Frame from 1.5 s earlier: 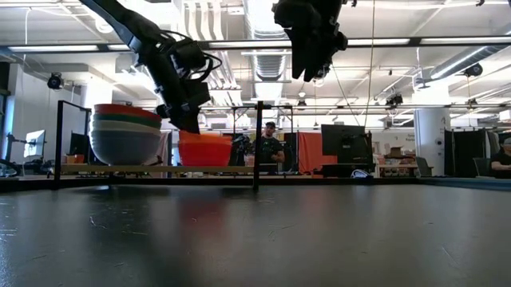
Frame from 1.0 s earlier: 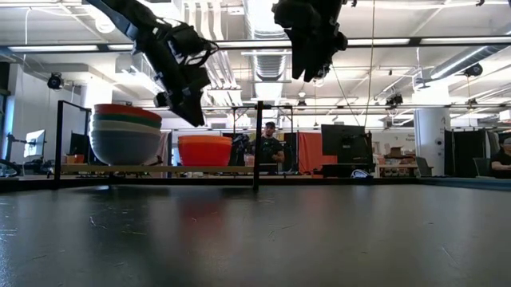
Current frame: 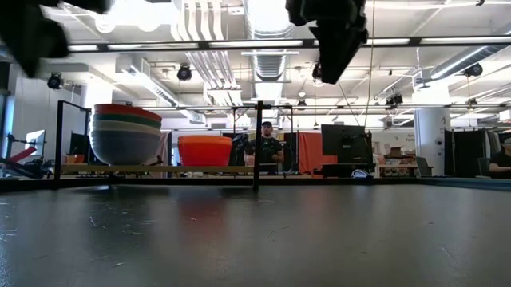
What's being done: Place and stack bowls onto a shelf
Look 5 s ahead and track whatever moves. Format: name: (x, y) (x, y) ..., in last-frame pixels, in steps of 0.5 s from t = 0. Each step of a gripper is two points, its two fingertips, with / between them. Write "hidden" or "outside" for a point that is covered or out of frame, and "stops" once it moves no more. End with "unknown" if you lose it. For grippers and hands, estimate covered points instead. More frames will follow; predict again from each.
lime green bowl: hidden hidden hidden hidden hidden (125, 109) (192, 112) (203, 129) (201, 131) (198, 137) (197, 142)
left gripper: (31, 77)/(37, 73) outside outside outside outside (122, 100)/(125, 96) (197, 107)/(200, 104) (207, 127)/(210, 124) (205, 129)/(208, 126) (204, 131)/(208, 129) (194, 112)/(198, 109)
right gripper: (323, 82)/(333, 84) (322, 86)/(333, 88) (321, 89)/(333, 92) (323, 91)/(335, 93) (333, 92)/(342, 93) (352, 96)/(357, 97) (368, 106)/(373, 109) (369, 110)/(374, 116) (368, 113)/(373, 121) (370, 115)/(374, 123) (376, 125)/(379, 130)

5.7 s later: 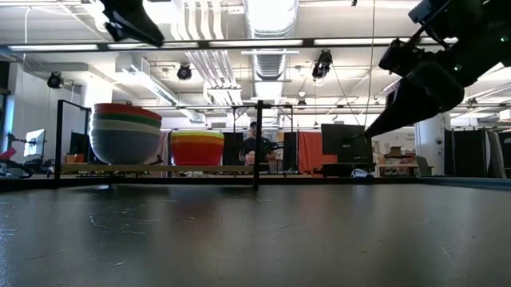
left gripper: (160, 47)/(164, 39) (139, 71)/(142, 62) (130, 122)/(133, 115) (130, 138)/(133, 132) (132, 143)/(135, 138) (134, 139)/(137, 132) (137, 119)/(140, 110) (137, 98)/(138, 87) (135, 80)/(135, 69) (135, 78)/(135, 68) (135, 85)/(137, 77)
right gripper: (364, 133)/(367, 138) (369, 144)/(372, 148) (372, 148)/(375, 152) (372, 147)/(375, 152) (371, 146)/(374, 151) (374, 144)/(377, 149) (384, 141)/(387, 146) (393, 126)/(392, 134) (398, 78)/(390, 94) (399, 59)/(394, 77) (389, 79)/(395, 91)

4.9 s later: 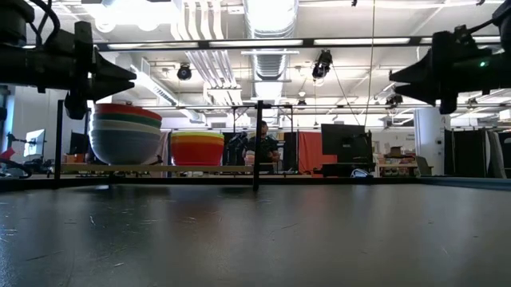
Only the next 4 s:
right gripper: (389, 77)/(394, 90) (392, 87)/(402, 96) stops

